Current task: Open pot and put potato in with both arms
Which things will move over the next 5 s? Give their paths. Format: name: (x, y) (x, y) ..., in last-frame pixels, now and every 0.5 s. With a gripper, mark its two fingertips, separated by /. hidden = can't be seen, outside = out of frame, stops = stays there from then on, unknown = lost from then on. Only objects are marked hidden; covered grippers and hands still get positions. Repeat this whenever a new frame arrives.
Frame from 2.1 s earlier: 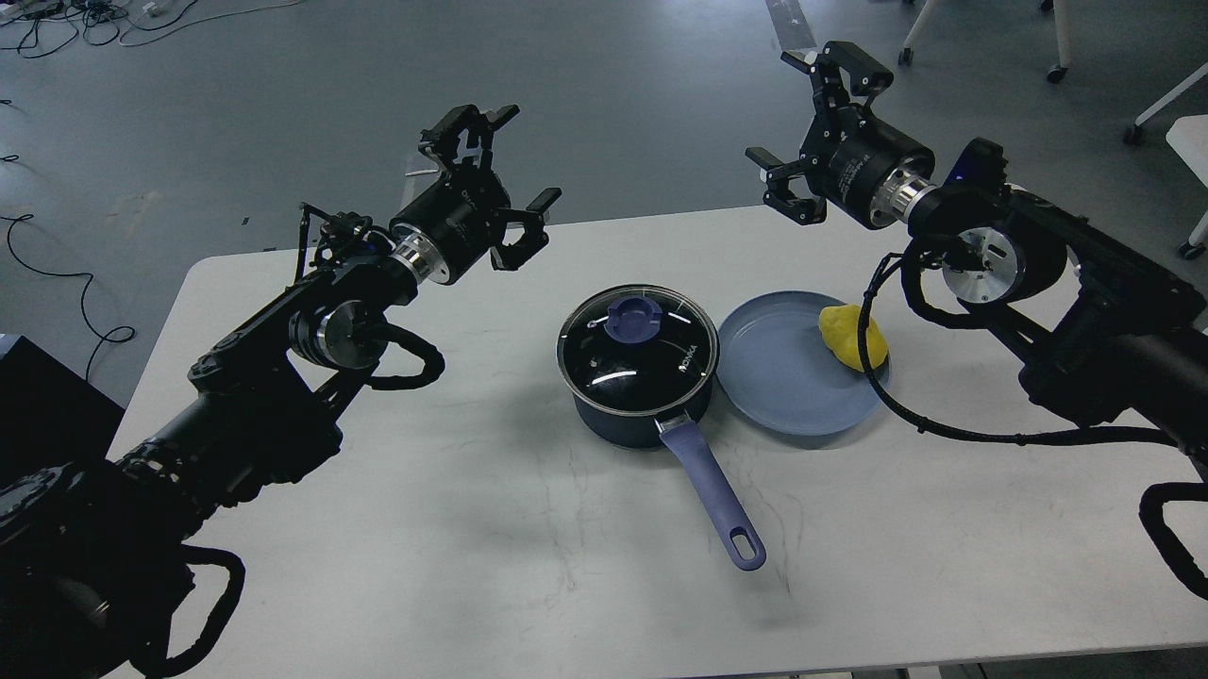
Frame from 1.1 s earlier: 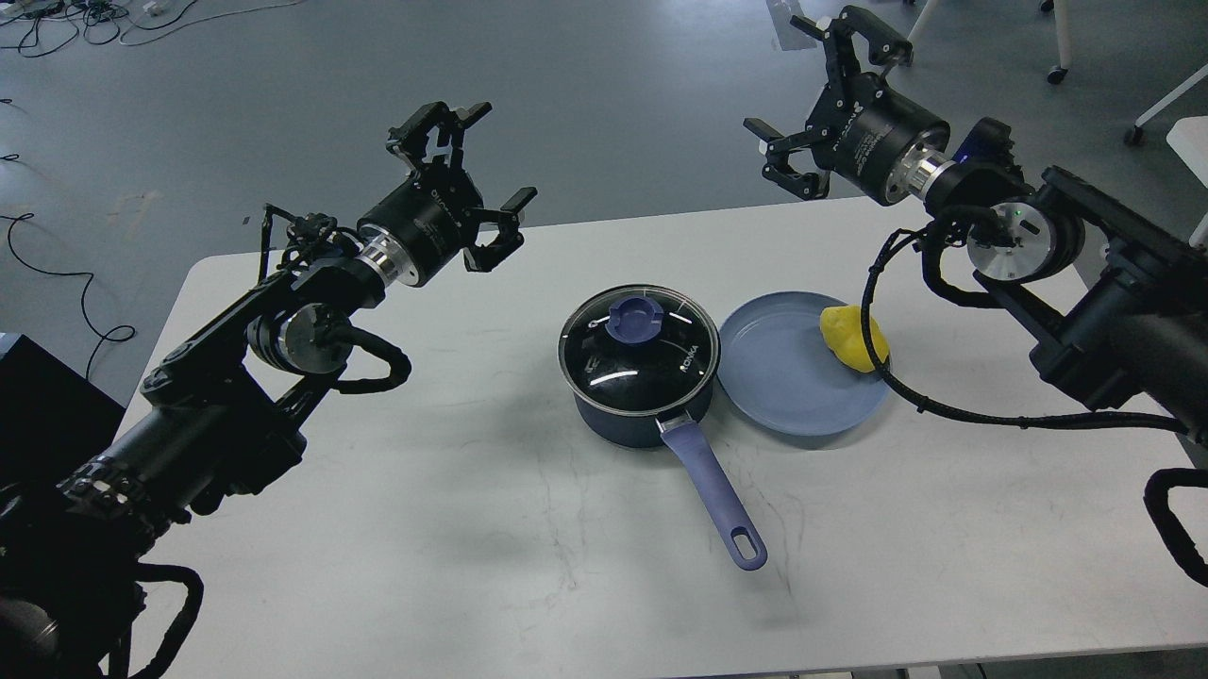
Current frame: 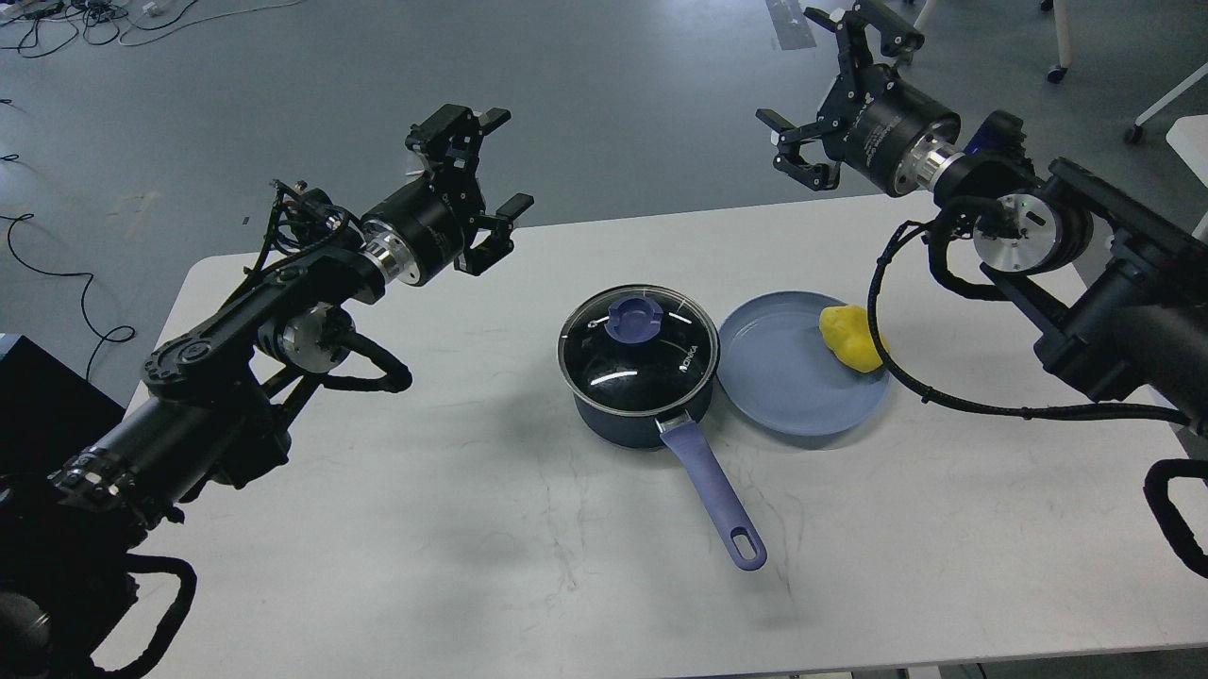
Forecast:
glass lid with blue knob: (638, 349) (638, 349) (638, 349) (638, 349) (639, 350) (640, 351) (619, 323) (563, 261) (474, 314) (423, 408) (430, 410)
robot's left gripper: (503, 109)/(529, 187) (672, 171)/(615, 155) (719, 336)/(674, 268) (689, 347)/(645, 286) (676, 334)/(628, 285) (675, 352)/(641, 313) (663, 342)/(657, 335) (599, 244)/(592, 236) (448, 309)/(441, 302) (437, 397)/(428, 390) (452, 414)/(399, 382)
robot's right gripper: (805, 9)/(758, 103) outside/(861, 80) (973, 7)/(907, 94) (999, 0)/(931, 89) (997, 5)/(930, 94) (998, 12)/(931, 99) (998, 18)/(933, 105) (996, 19)/(931, 106) (983, 27)/(921, 113) stops

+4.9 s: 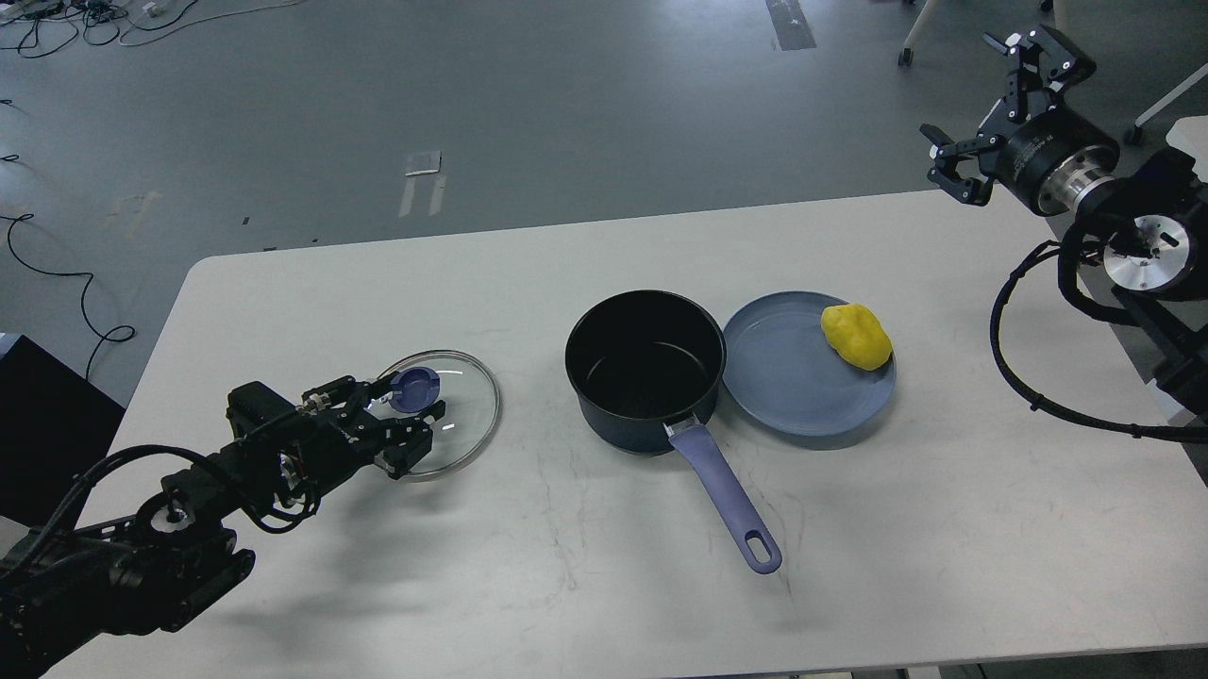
yellow potato: (853, 336) (853, 336) (853, 336) (853, 336) (853, 336) (855, 336) (843, 336) (832, 345) (829, 343) (720, 233) (657, 288)
robot's left gripper: (453, 417)/(400, 383) (422, 345)/(366, 317) (334, 37)/(341, 106) (384, 105)/(428, 185) (392, 128)/(434, 205) (381, 133)/(425, 210) (382, 132)/(426, 208) (376, 137)/(420, 212) stops
robot's right gripper: (986, 31)/(925, 117) (981, 32)/(921, 118) (944, 26)/(896, 116) (855, 170)/(901, 191) (858, 340)/(909, 318) (834, 348)/(884, 325) (821, 353)/(871, 329) (799, 358)/(839, 338) (820, 362)/(828, 356) (754, 208)/(763, 202) (639, 339)/(683, 297)

